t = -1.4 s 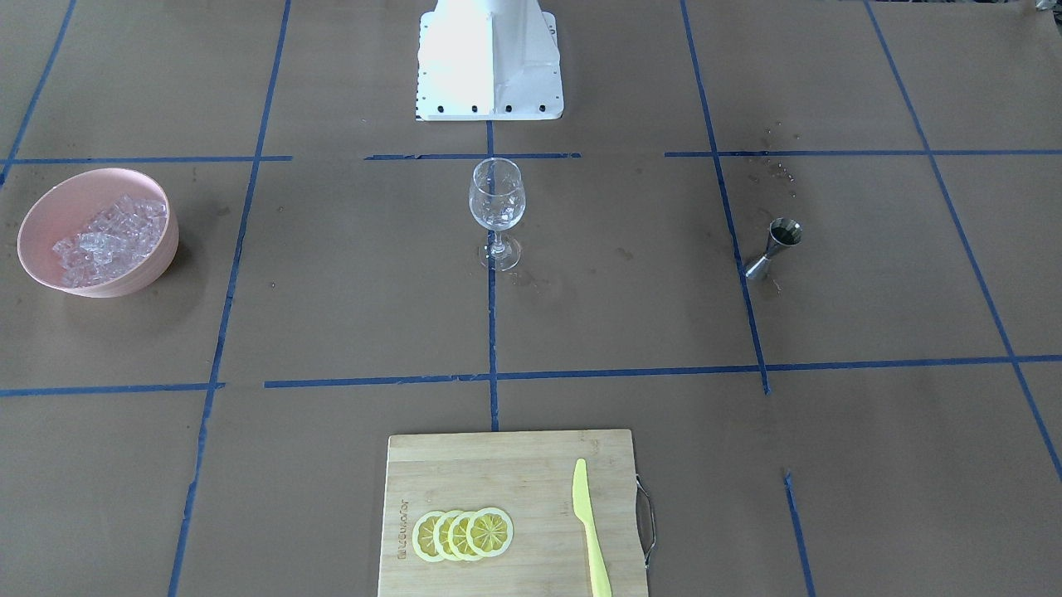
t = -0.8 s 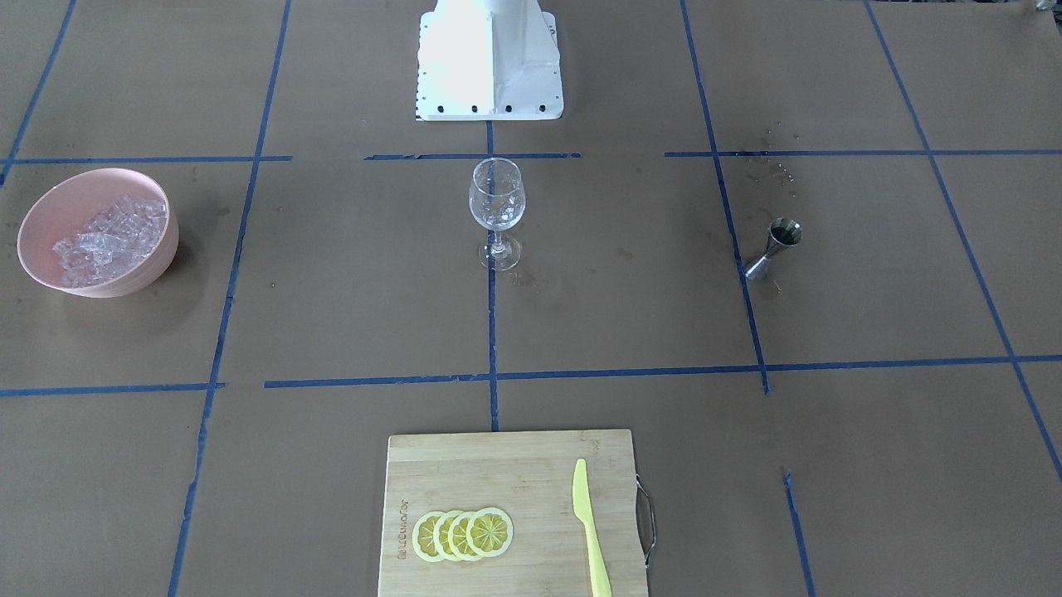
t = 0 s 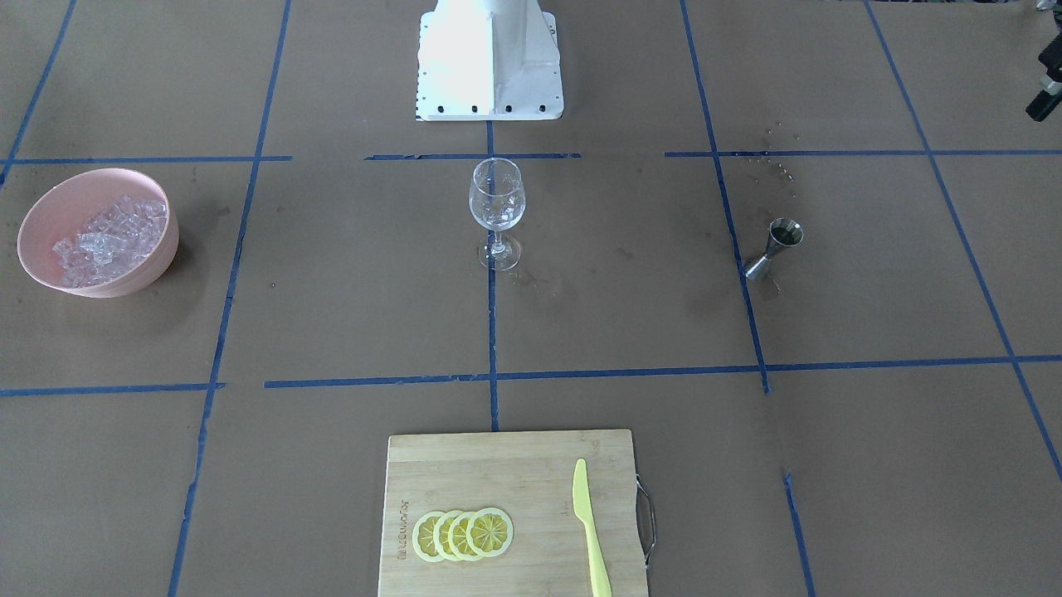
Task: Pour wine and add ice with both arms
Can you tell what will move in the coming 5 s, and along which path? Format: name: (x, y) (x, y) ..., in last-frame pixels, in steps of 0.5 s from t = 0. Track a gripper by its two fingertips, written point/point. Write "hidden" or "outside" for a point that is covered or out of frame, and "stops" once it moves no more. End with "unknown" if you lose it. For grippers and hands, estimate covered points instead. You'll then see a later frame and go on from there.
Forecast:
robot's left gripper: outside/(1037, 117) (992, 128)/(918, 117) (914, 135)/(853, 126) (835, 146)/(780, 145) (813, 167)/(760, 172) (800, 195)/(748, 199) (786, 223)/(734, 228) (790, 236)/(739, 242) (800, 244)/(749, 250) (791, 259)/(741, 265) (796, 268)/(754, 273)

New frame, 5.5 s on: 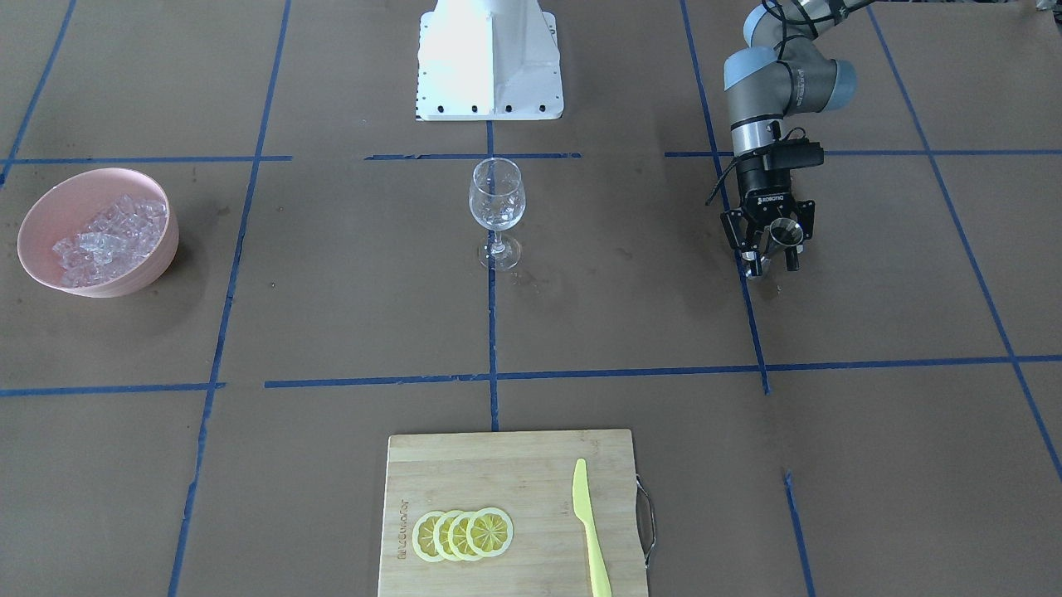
steel jigger: (773, 247) (773, 247) (773, 244) (772, 236) (766, 229) (750, 222) (729, 210) (707, 198) (679, 184) (635, 166) (592, 151)
robot's left gripper: (793, 271)/(759, 276) (788, 271)/(757, 275) (782, 273)/(764, 275) (776, 264)/(764, 265) (770, 261)/(756, 261) (763, 262)/(747, 263) (751, 253)/(734, 253) (722, 243)/(705, 241) (683, 230)/(667, 227) (638, 211)/(622, 207) (584, 191)/(570, 187)
robot's right gripper: outside outside outside outside outside outside outside (37, 217)/outside (76, 218)/(11, 220) (89, 224)/(24, 225) (103, 223)/(40, 226)

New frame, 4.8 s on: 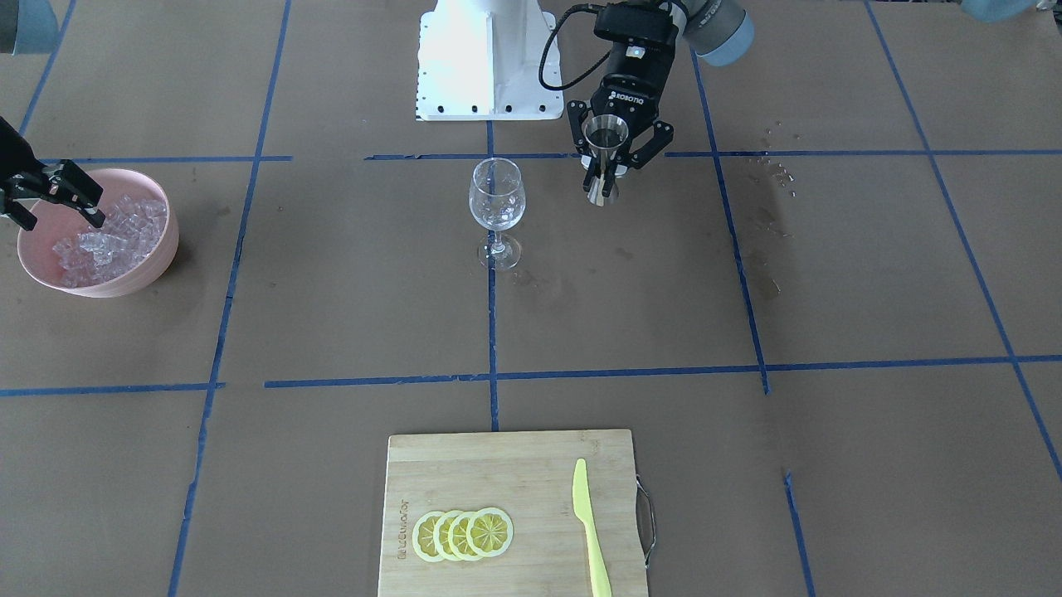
steel jigger: (604, 153) (564, 147) (539, 145) (545, 152) (550, 159) (555, 163) (557, 160) (559, 157) (561, 156) (564, 156) (619, 171)
robot's left gripper: (603, 196)/(588, 192) (548, 182)/(534, 178) (547, 182)/(535, 181) (554, 187)/(545, 188) (558, 191)/(551, 193) (563, 194)/(558, 197) (567, 190)/(565, 195) (567, 186)/(567, 191) (558, 183)/(559, 189) (566, 183)/(565, 189) (612, 202)/(608, 207)

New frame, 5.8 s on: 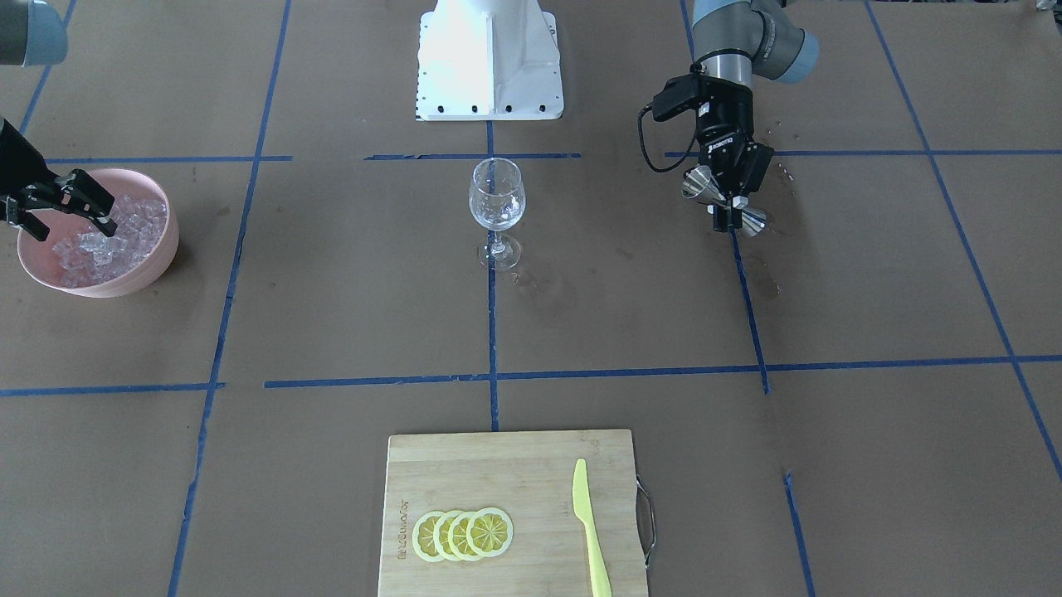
steel jigger: (722, 201) (734, 204) (747, 208) (757, 212) (761, 216) (764, 219) (769, 226) (773, 233) (778, 240) (784, 242) (788, 242)
clear ice cube: (93, 240) (93, 240) (93, 240) (93, 240) (91, 238) (90, 236) (103, 223) (122, 206) (140, 190) stops
robot's left gripper: (734, 228)/(723, 232) (748, 235)/(735, 237) (761, 240)/(747, 242) (773, 244)/(759, 246) (780, 248)/(765, 249) (780, 254)/(766, 256) (769, 256)/(754, 257) (770, 262)/(756, 262) (780, 270)/(767, 271) stops
robot's right gripper: (112, 233)/(49, 237) (108, 236)/(46, 238) (119, 238)/(59, 240) (116, 240)/(75, 241) (105, 241)/(87, 241) (105, 235)/(87, 236) (110, 221)/(91, 223) (132, 197)/(114, 201) (160, 187)/(143, 191) stops

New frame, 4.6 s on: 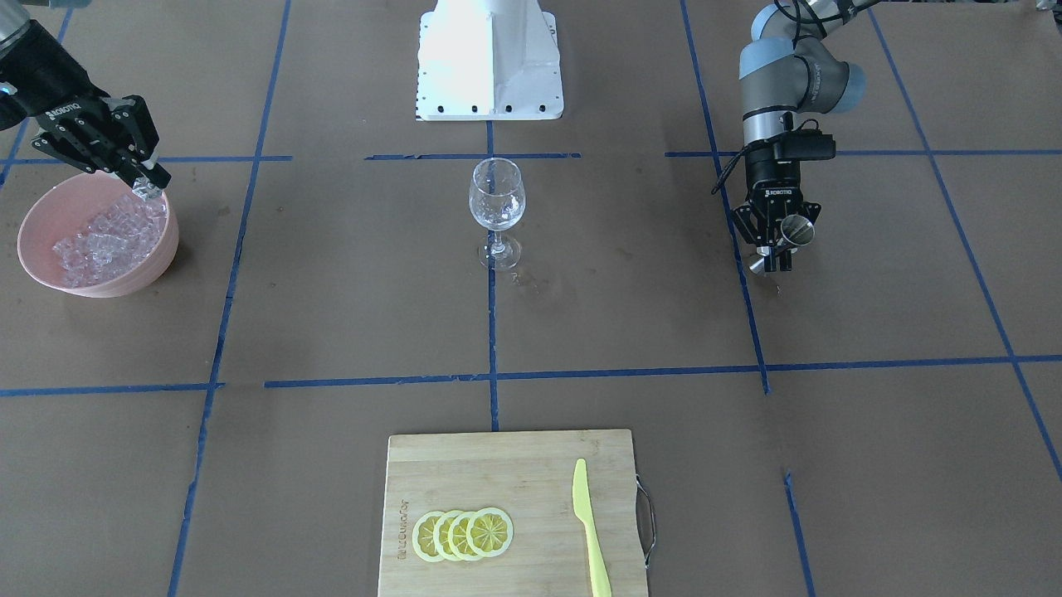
clear ice cube: (146, 189) (148, 186) (161, 182) (196, 174) (230, 167) (253, 163) (275, 159) (307, 155) (357, 149) (410, 145) (453, 150)
robot's left gripper: (785, 271)/(773, 272) (788, 273)/(776, 273) (793, 274)/(781, 275) (794, 277)/(782, 278) (794, 277)/(779, 278) (800, 275)/(772, 277) (811, 266)/(758, 271) (806, 260)/(751, 264) (813, 237)/(759, 237) (785, 211)/(732, 208) (768, 177)/(713, 172)
robot's right gripper: (167, 186)/(149, 191) (168, 185)/(151, 190) (170, 183)/(153, 188) (192, 179)/(175, 185) (255, 163)/(239, 171) (278, 158)/(262, 166) (297, 154)/(280, 163) (319, 153)/(303, 161) (364, 144)/(347, 152) (429, 138)/(411, 146) (482, 145)/(464, 151)

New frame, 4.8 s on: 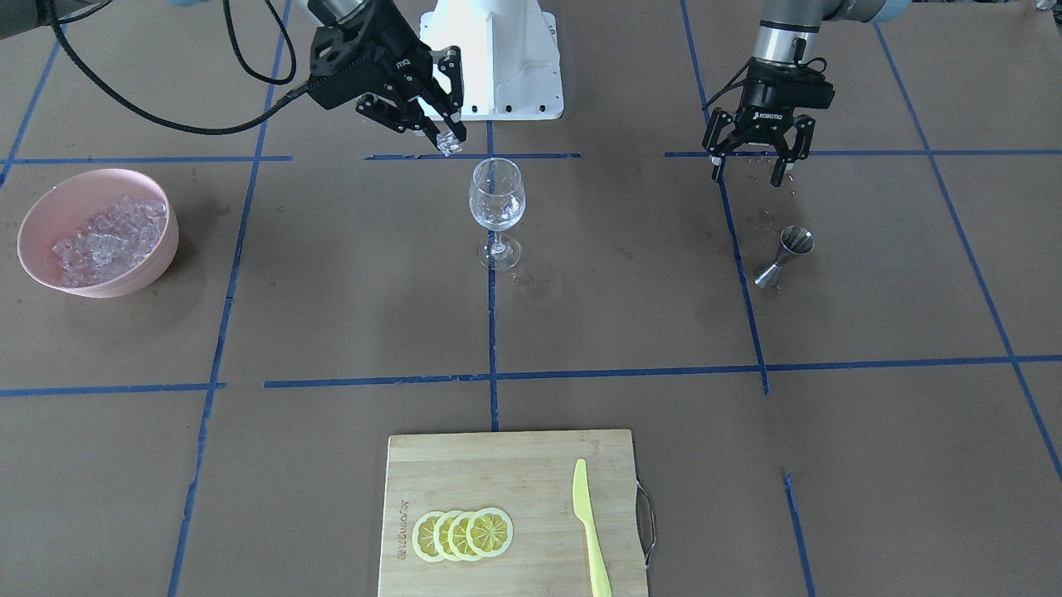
clear ice cube: (448, 143) (465, 168) (483, 193) (496, 212) stops
robot's left gripper: (773, 186)/(718, 181) (763, 161)/(707, 154) (772, 146)/(714, 138) (782, 139)/(723, 131) (824, 142)/(759, 132) (872, 173)/(801, 162) (939, 223)/(858, 215) outside/(993, 243) outside outside outside
robot's right gripper: (468, 141)/(450, 149) (500, 146)/(483, 153) (514, 146)/(496, 152) (533, 139)/(474, 158) (503, 144)/(438, 161) (387, 191)/(314, 201) (218, 245)/(136, 260) (26, 283)/outside outside outside outside

